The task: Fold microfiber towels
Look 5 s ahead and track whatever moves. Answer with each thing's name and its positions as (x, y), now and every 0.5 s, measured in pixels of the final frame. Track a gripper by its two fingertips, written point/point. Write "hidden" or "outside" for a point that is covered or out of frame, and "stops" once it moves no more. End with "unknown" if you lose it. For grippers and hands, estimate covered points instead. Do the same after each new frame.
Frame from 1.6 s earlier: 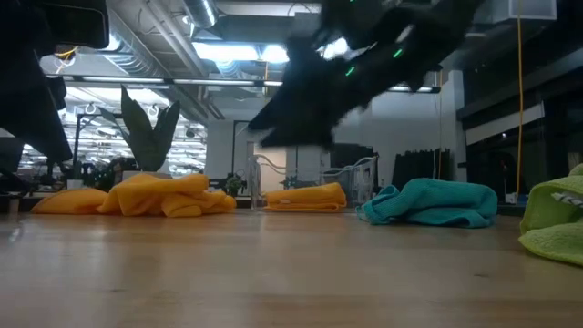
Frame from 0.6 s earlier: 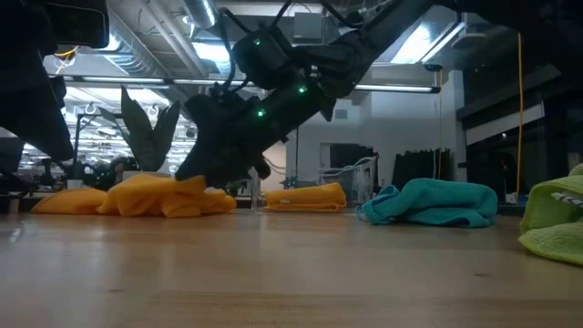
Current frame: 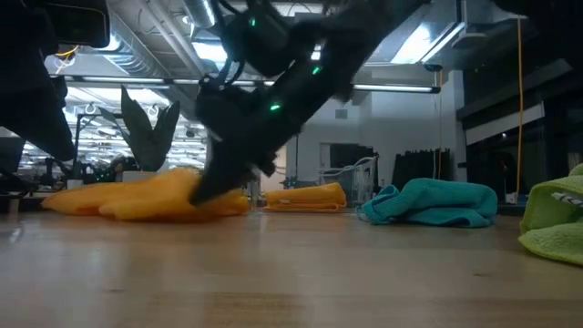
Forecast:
orange microfiber towel: (153, 198) (184, 198) (214, 198) (232, 199) (242, 206) (244, 208) (244, 208) (243, 204) (239, 202) (236, 209) (233, 217)
robot's left gripper: (70, 156)/(63, 140) (68, 156)/(60, 140) (55, 174)/(34, 163) (59, 229)/(41, 237) (32, 238)/(32, 238) (29, 240)/(29, 240) (31, 240)/(31, 240) (33, 240)/(33, 240) (35, 239)/(35, 239) stops
robot's right gripper: (191, 204)/(192, 204) (339, 244)/(333, 243) (371, 203)/(362, 203) (368, 202)/(360, 202) (463, 210)/(456, 208) (467, 127)/(461, 124) (332, 73)/(331, 74) (265, 132)/(268, 136) (285, 112)/(269, 137) (292, 137)/(279, 152) (243, 129)/(236, 146)

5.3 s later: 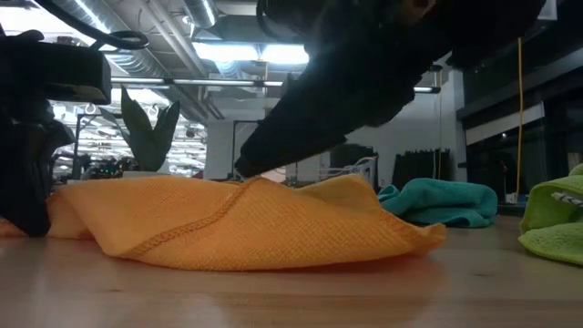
orange microfiber towel: (231, 221) (240, 231) (245, 229) (250, 153) (228, 81) (176, 63) (165, 87) (189, 132) (214, 178) (212, 187) (203, 186)
robot's left gripper: (39, 237)/(39, 237) (40, 237)/(40, 237) (40, 237)/(40, 237) (68, 165)/(68, 165) outside outside outside outside outside (59, 101)/(59, 101) (85, 109)/(85, 109)
robot's right gripper: (246, 171)/(239, 180) (261, 239)/(246, 244) (275, 251)/(268, 251) (305, 69)/(305, 69) outside outside outside outside outside (272, 96)/(272, 96) (281, 109)/(281, 109)

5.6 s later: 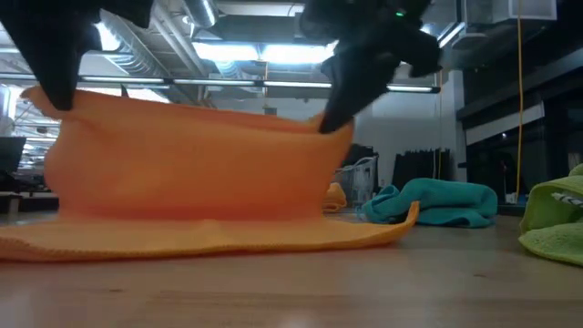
orange microfiber towel: (193, 186) (191, 198) (184, 221) (182, 231) (182, 231) (182, 231) (182, 231) (183, 232) (185, 233) (183, 234) (175, 235)
robot's left gripper: (58, 110)/(58, 110) (5, 176)/(5, 176) outside outside outside outside outside outside outside outside outside
robot's right gripper: (322, 136)/(322, 136) (352, 160)/(352, 160) (378, 166)/(364, 165) (405, 158)/(385, 162) (405, 195)/(383, 196) (405, 227)/(387, 222) (405, 227)/(400, 225) (403, 194)/(402, 194) (457, 213)/(445, 211) (398, 167)/(383, 171) (194, 194)/(213, 198)

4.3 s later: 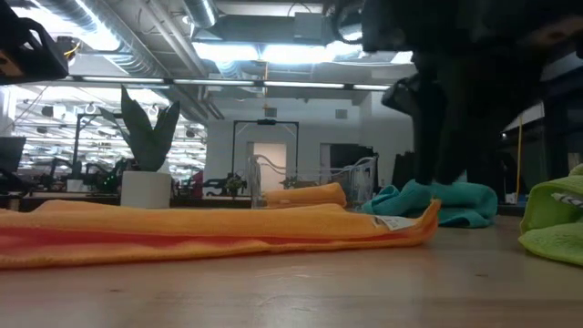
orange microfiber towel: (186, 233) (178, 234) (162, 238) (122, 247) (118, 241) (118, 241) (118, 241) (118, 241) (118, 241) (118, 241) (126, 238)
robot's right gripper: (438, 188)/(419, 187) (212, 145)/(228, 152) (152, 255)/(172, 249) (131, 212)/(125, 216) (165, 127)/(164, 143) (381, 115)/(368, 124) (359, 144)/(349, 147) (305, 89)/(284, 94) (217, 155)/(195, 146) (262, 300)/(229, 251) (265, 295)/(250, 271)

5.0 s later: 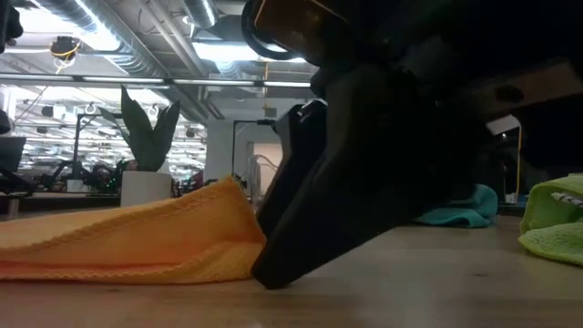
orange microfiber towel: (126, 238) (137, 229) (150, 146) (147, 137) (151, 197) (153, 209) (153, 218) stops
robot's left gripper: outside outside outside outside (50, 164)/(50, 164) (93, 167)/(79, 176) (87, 138)/(70, 150) outside outside outside outside
robot's right gripper: (265, 295)/(250, 271) (258, 280)/(257, 279) (281, 131)/(281, 131) (280, 54)/(280, 54) (250, 160)/(250, 160) (251, 169)/(256, 167) (250, 161)/(265, 152) (189, 126)/(208, 136) (68, 165)/(104, 168) (46, 195)/(84, 193) (75, 150)/(109, 148)

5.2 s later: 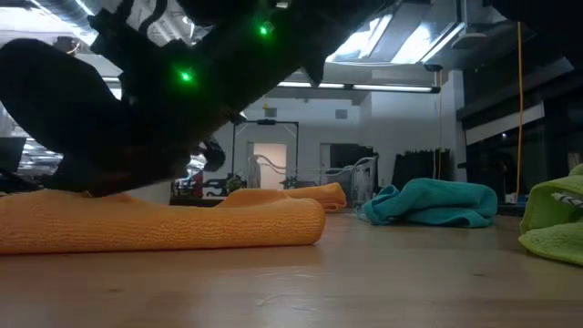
robot's left gripper: outside outside outside outside outside outside outside (4, 72)/outside stops
robot's right gripper: (55, 189)/(91, 189) outside/(46, 214) (16, 146)/(56, 148) (194, 187)/(206, 177) (357, 140)/(357, 124) (423, 151)/(420, 134) (440, 195)/(425, 194) (381, 152)/(369, 159) (377, 149)/(366, 157) (375, 146)/(363, 155) (366, 145)/(357, 153)

